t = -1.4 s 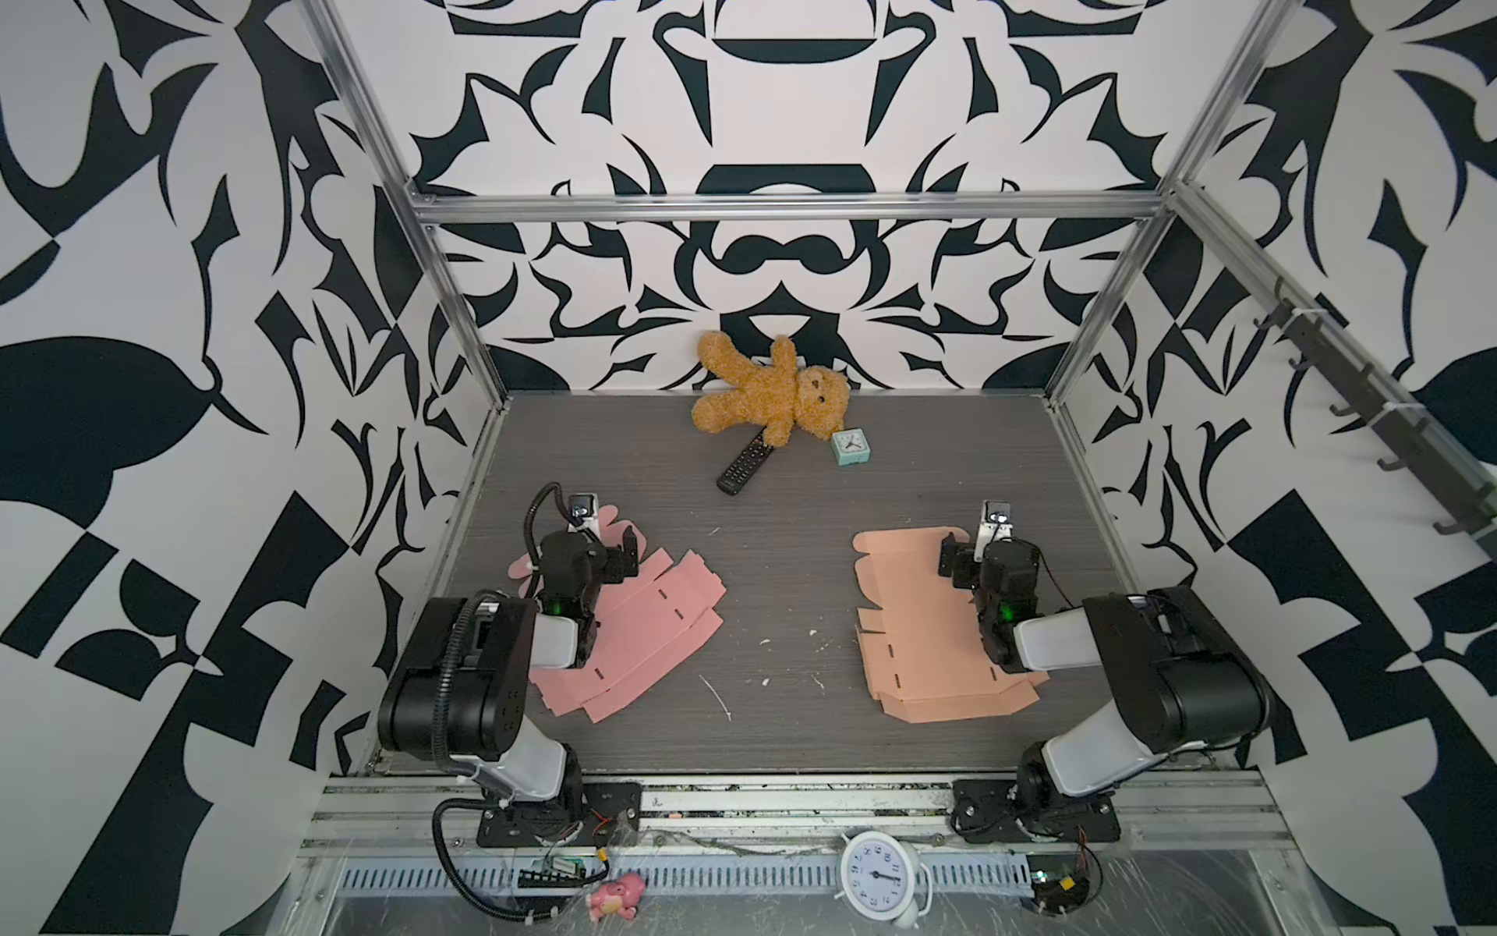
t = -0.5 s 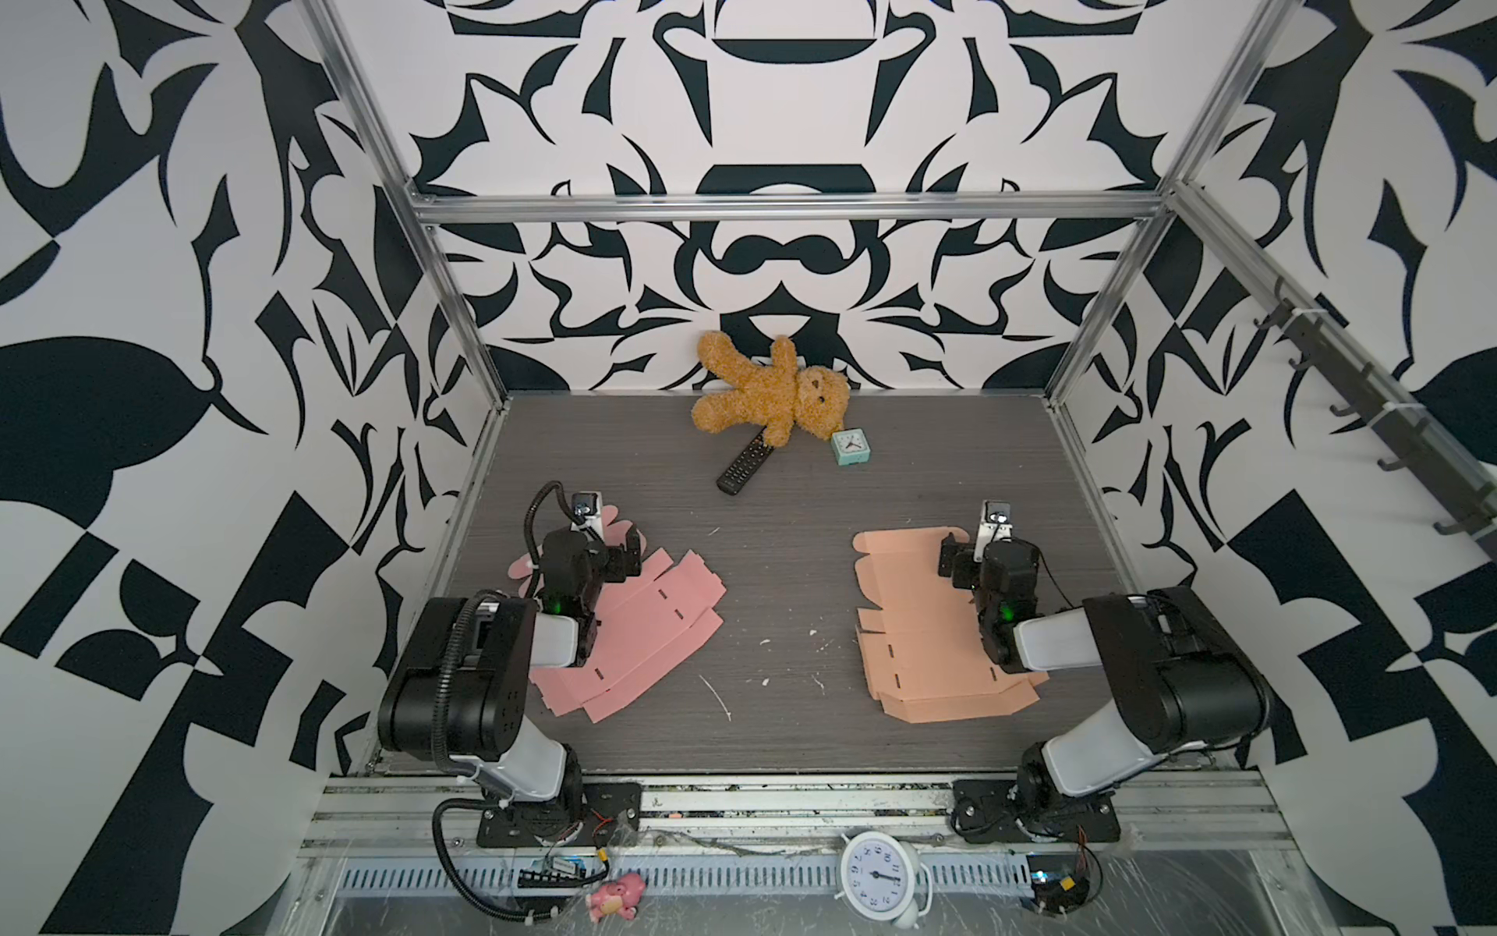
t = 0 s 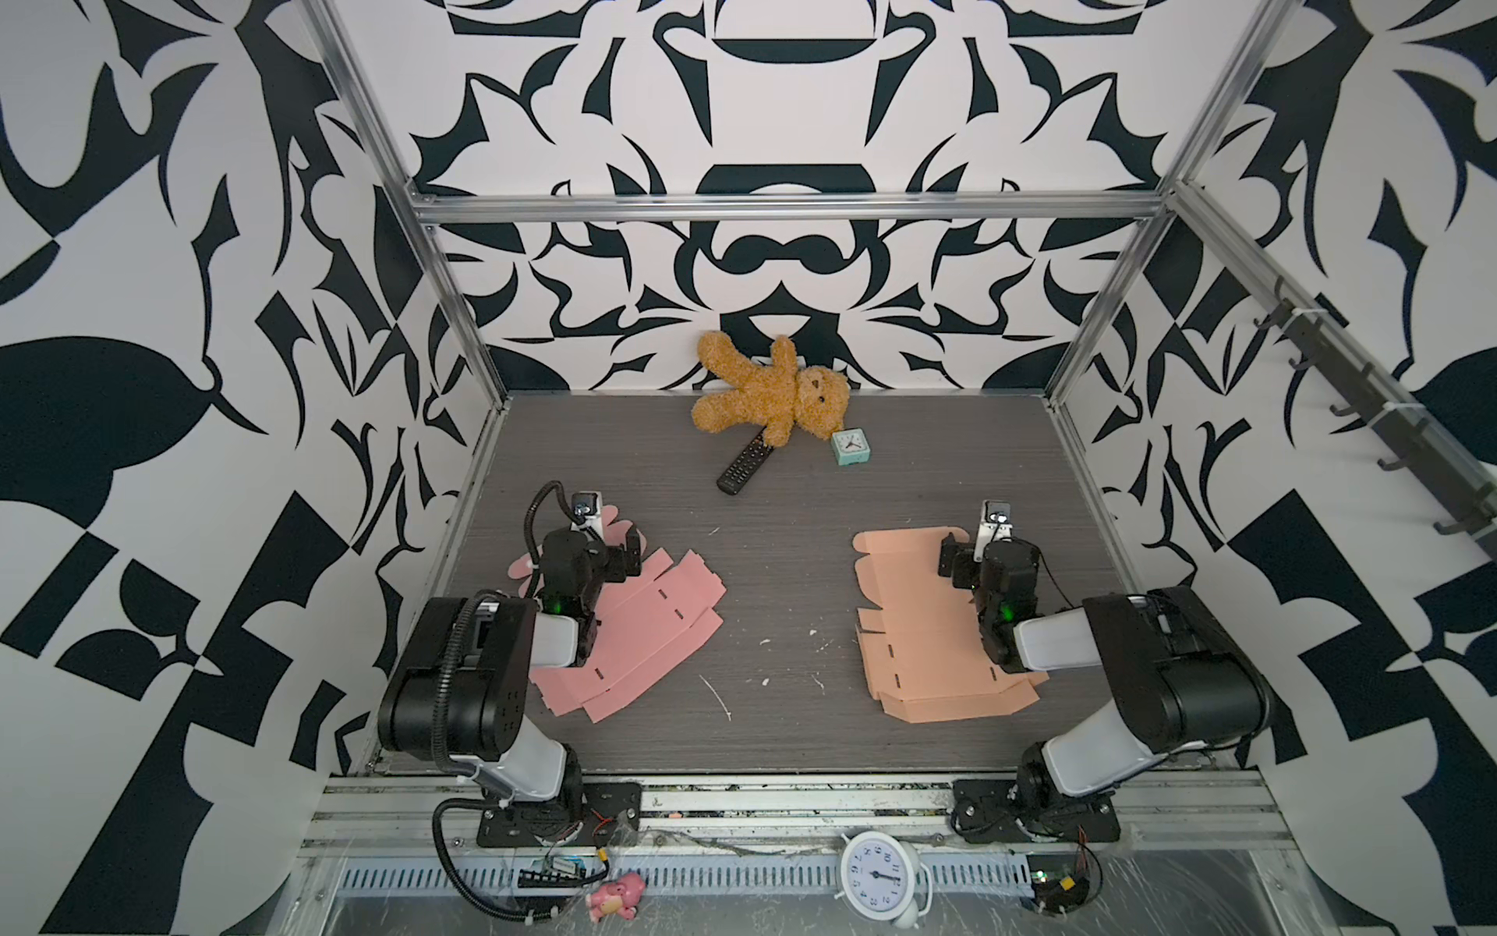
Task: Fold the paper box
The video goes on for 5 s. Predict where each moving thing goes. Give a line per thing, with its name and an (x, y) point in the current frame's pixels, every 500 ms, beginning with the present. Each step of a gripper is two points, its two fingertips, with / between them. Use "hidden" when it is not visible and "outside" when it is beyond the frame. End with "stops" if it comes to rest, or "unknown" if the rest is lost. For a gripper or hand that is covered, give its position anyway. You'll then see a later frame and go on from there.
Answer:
robot's left gripper: (574, 526)/(631, 527) (574, 526)/(631, 527) (574, 526)/(631, 527) (574, 526)/(631, 527) (574, 525)/(631, 526) (562, 510)/(622, 503) (627, 545)/(680, 530) (713, 583)/(761, 577) (766, 609)/(814, 602) (809, 597)/(848, 589) (824, 589)/(858, 579)
robot's right gripper: (952, 536)/(1012, 541) (952, 536)/(1012, 541) (952, 536)/(1012, 541) (952, 536)/(1012, 541) (953, 537)/(1014, 541) (975, 487)/(1042, 499) (933, 545)/(997, 557) (892, 585)/(955, 587) (886, 595)/(948, 598) (889, 614)/(950, 620) (889, 617)/(948, 624)

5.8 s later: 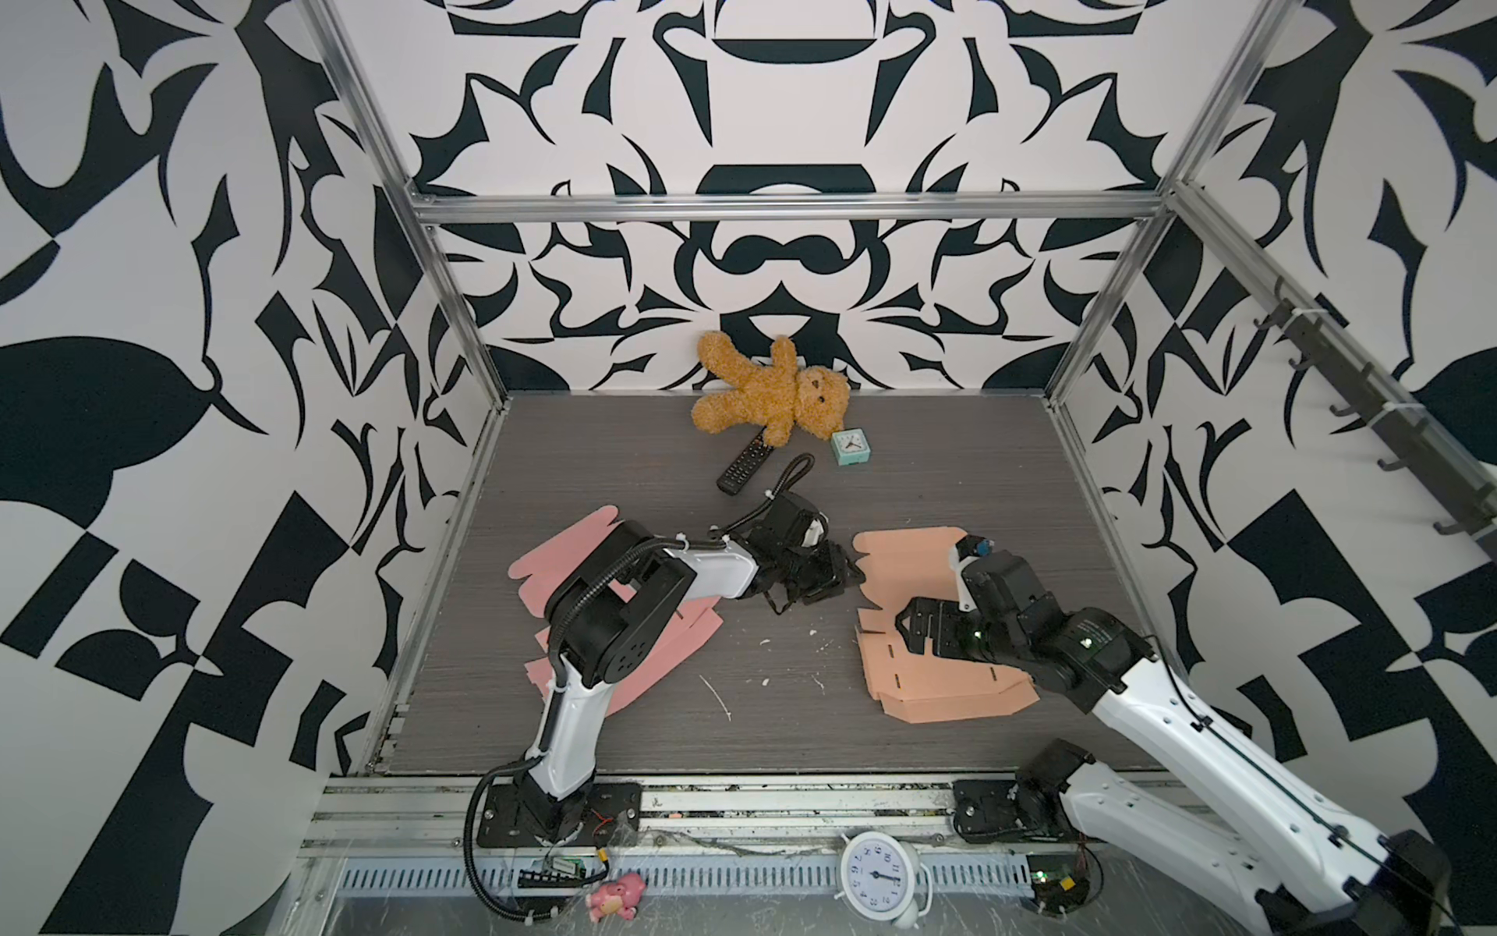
orange paper box blank: (936, 625) (936, 625) (934, 622) (907, 617) (878, 612) (863, 608) stops
pink paper box blank: (618, 611) (618, 611) (618, 611) (618, 611) (618, 611) (618, 611) (618, 611) (618, 611) (599, 607) (580, 604) (580, 604)
robot's left gripper: (845, 588)/(866, 578) (866, 583)/(877, 576) (866, 575)/(869, 573) (835, 581)/(837, 579) (790, 587)/(793, 583) (763, 601)/(781, 583) (742, 620)/(767, 604) (733, 640)/(761, 627) (708, 625)/(734, 611) (695, 603)/(718, 587) (706, 594)/(731, 583)
robot's right gripper: (897, 622)/(957, 629) (906, 624)/(967, 630) (908, 626)/(969, 631) (909, 625)/(970, 629) (904, 624)/(964, 627) (903, 623)/(963, 626) (902, 618)/(961, 622) (897, 631)/(957, 638) (896, 651)/(955, 665) (895, 662)/(954, 683) (898, 671)/(956, 696)

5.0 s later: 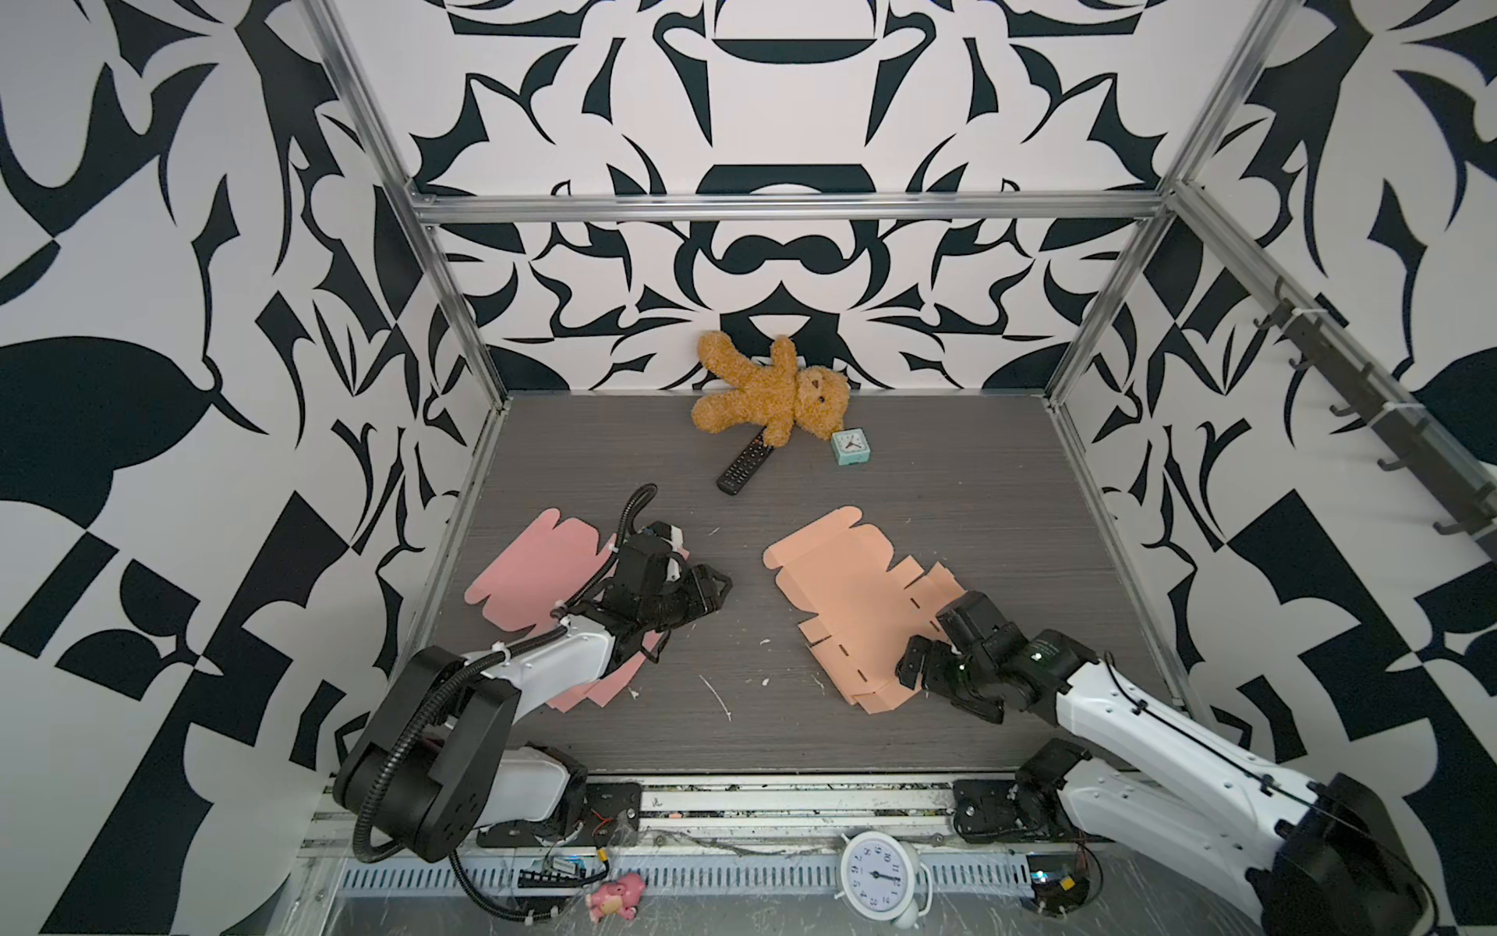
orange paper box blank: (863, 608) (863, 608) (858, 604) (852, 600) (842, 603) (836, 606) (831, 608) (825, 608) (818, 607) stops
robot's left gripper: (706, 594)/(731, 583) (720, 592)/(744, 585) (723, 594)/(746, 588) (723, 597)/(747, 591) (749, 599)/(772, 597) (777, 621)/(795, 622) (797, 650)/(814, 652) (815, 666)/(831, 669) (817, 669)/(834, 672) (823, 668)/(839, 671) (833, 665)/(849, 668)
robot's right gripper: (898, 671)/(956, 696) (897, 662)/(943, 685) (898, 658)/(932, 677) (909, 657)/(930, 668) (910, 653)/(927, 661) (913, 642)/(931, 650) (902, 619)/(922, 626) (892, 609)/(910, 617) (888, 608)/(901, 615) stops

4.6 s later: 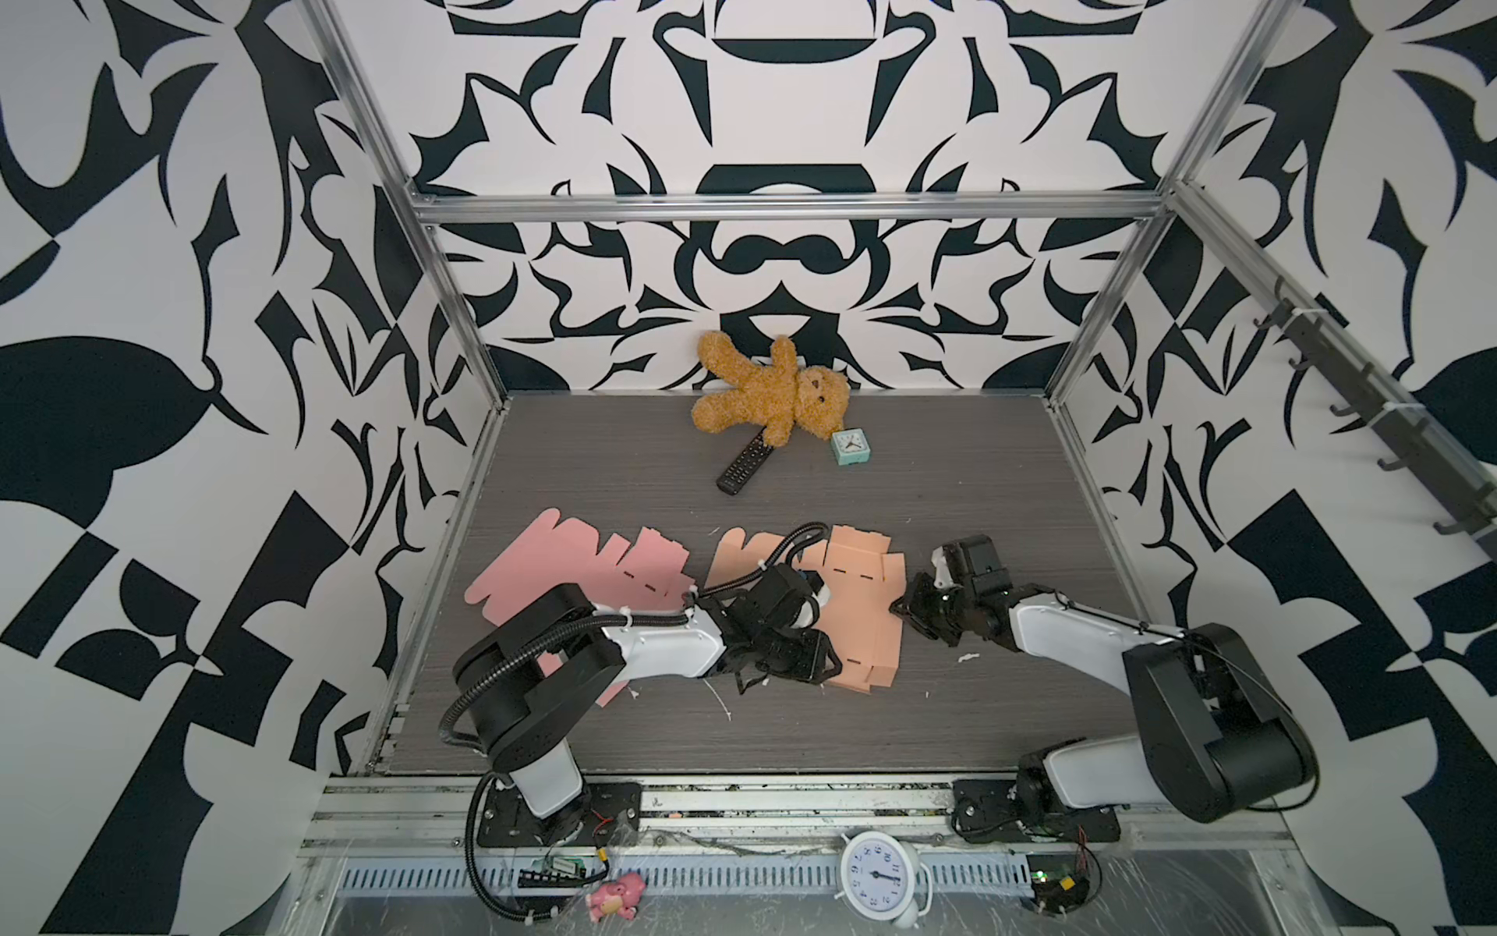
robot's left gripper: (825, 667)/(842, 670) (835, 664)/(851, 667) (778, 605)/(794, 606) (759, 600)/(775, 600) (760, 603)/(776, 602) (765, 602)/(780, 601) (763, 597)/(778, 597) (754, 617)/(769, 616) stops

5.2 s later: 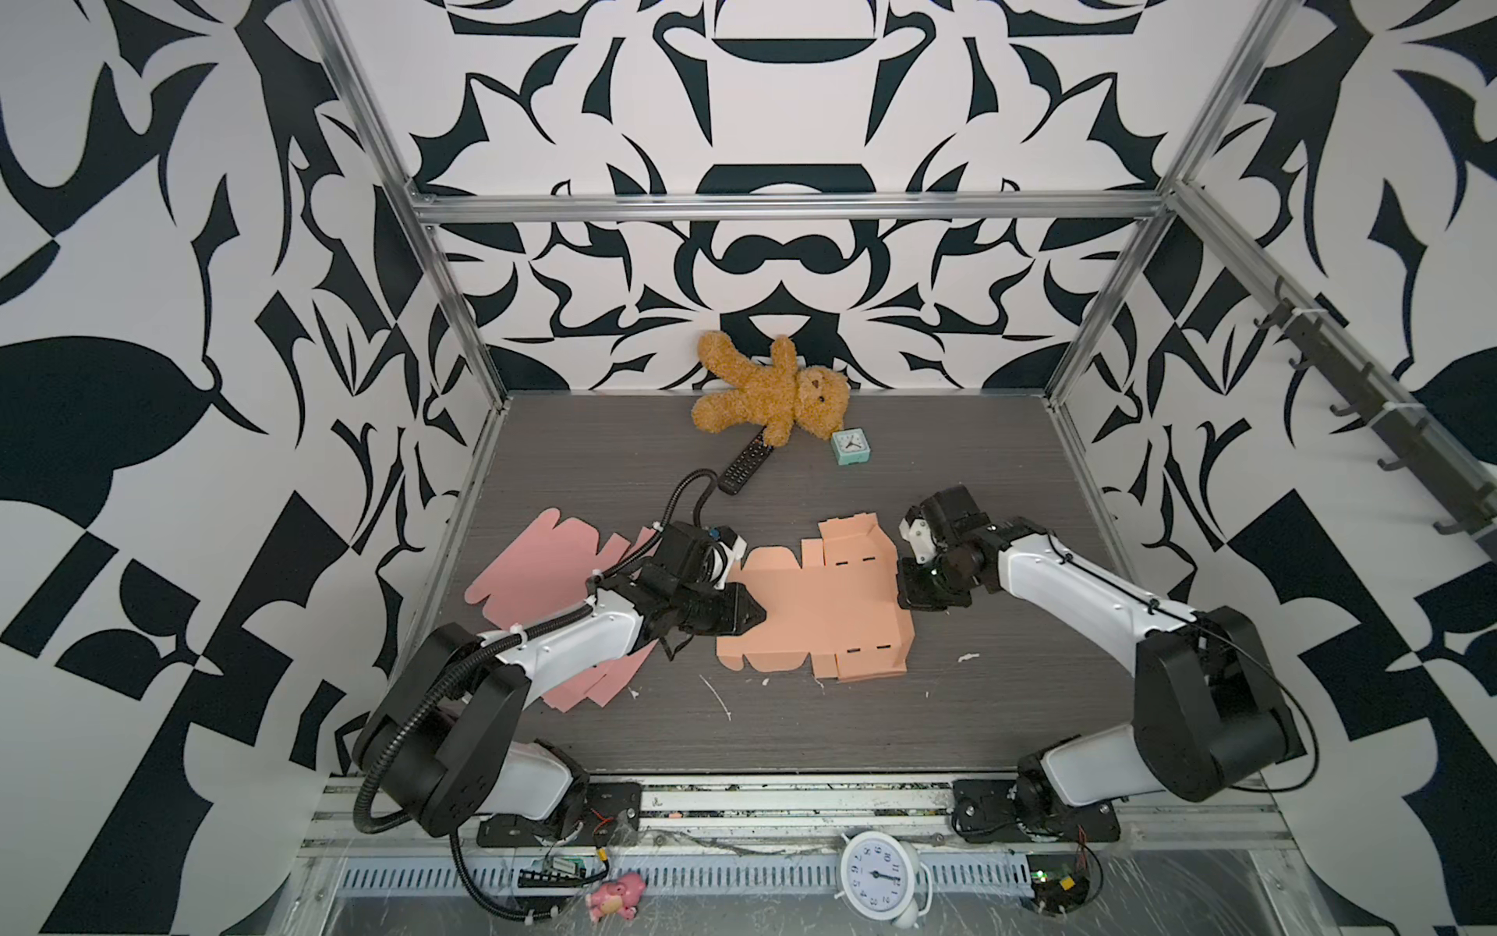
robot's left gripper: (757, 616)/(765, 616) (792, 560)/(793, 560) (824, 541)/(825, 541) (831, 518)/(832, 518) (839, 533)/(840, 533) (832, 561)/(834, 562) (769, 549)/(773, 549) (779, 559)/(783, 559) (792, 568)/(795, 568) (803, 581)/(806, 581) (779, 574)/(783, 574)

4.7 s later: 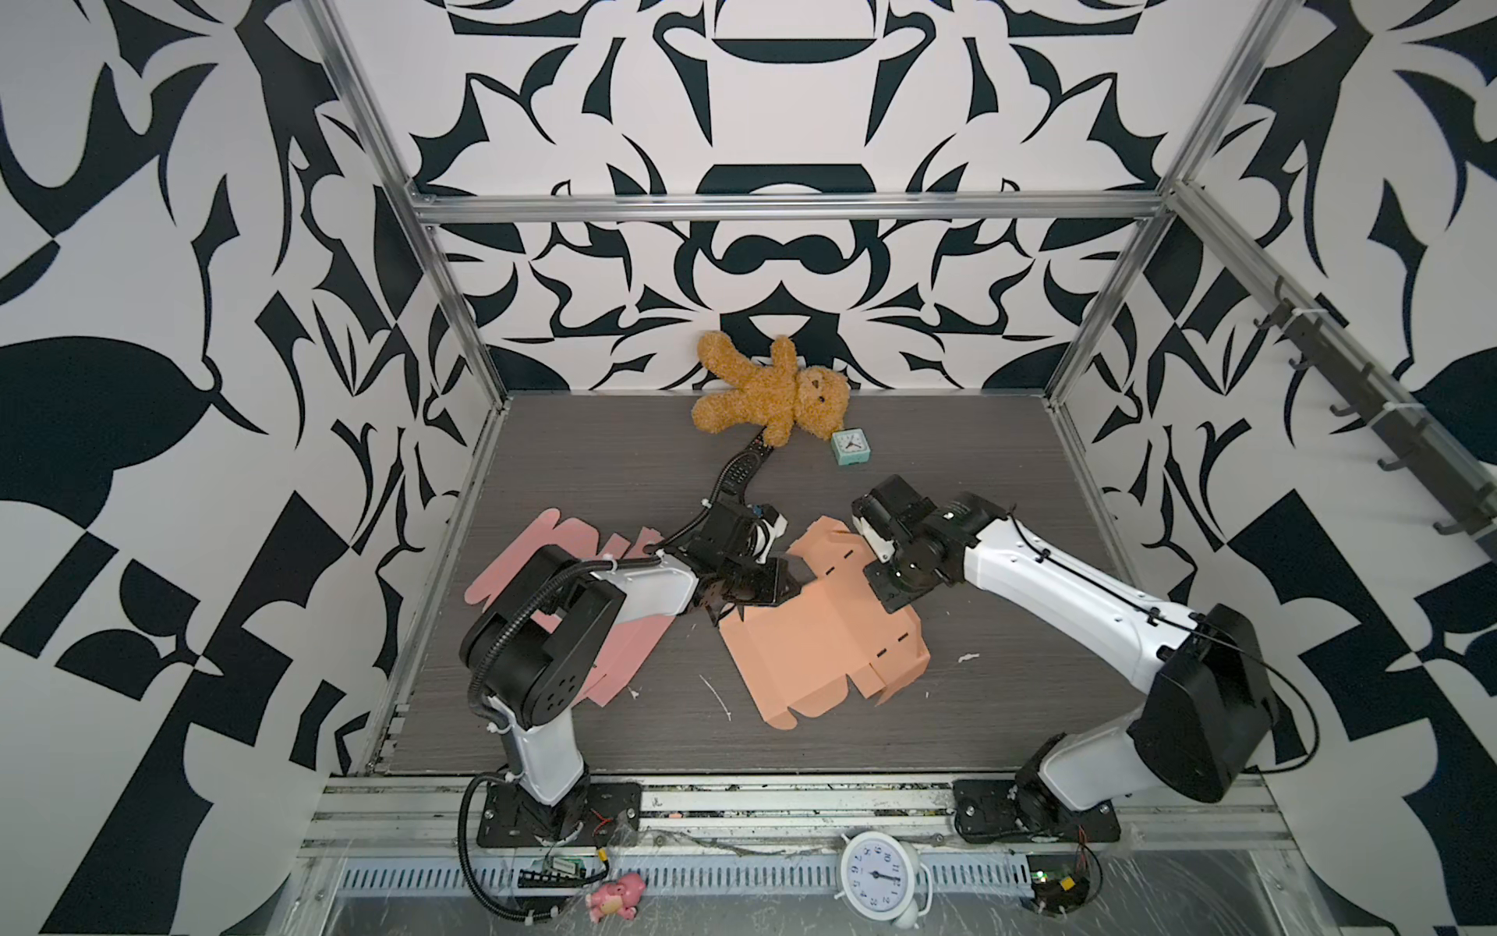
robot's left gripper: (796, 589)/(800, 589) (752, 543)/(756, 543) (759, 532)/(764, 530) (775, 546)/(781, 545) (763, 577)/(773, 577) (763, 577)/(778, 579) (760, 578)/(775, 581) (760, 569)/(780, 576) (762, 574)/(780, 583) (769, 571)/(786, 580) (771, 565)/(789, 577)
robot's right gripper: (891, 587)/(892, 587) (877, 576)/(878, 575) (857, 564)/(858, 563) (847, 553)/(848, 552) (845, 558)/(846, 556) (839, 559)/(839, 558) (840, 563)/(840, 562) stops

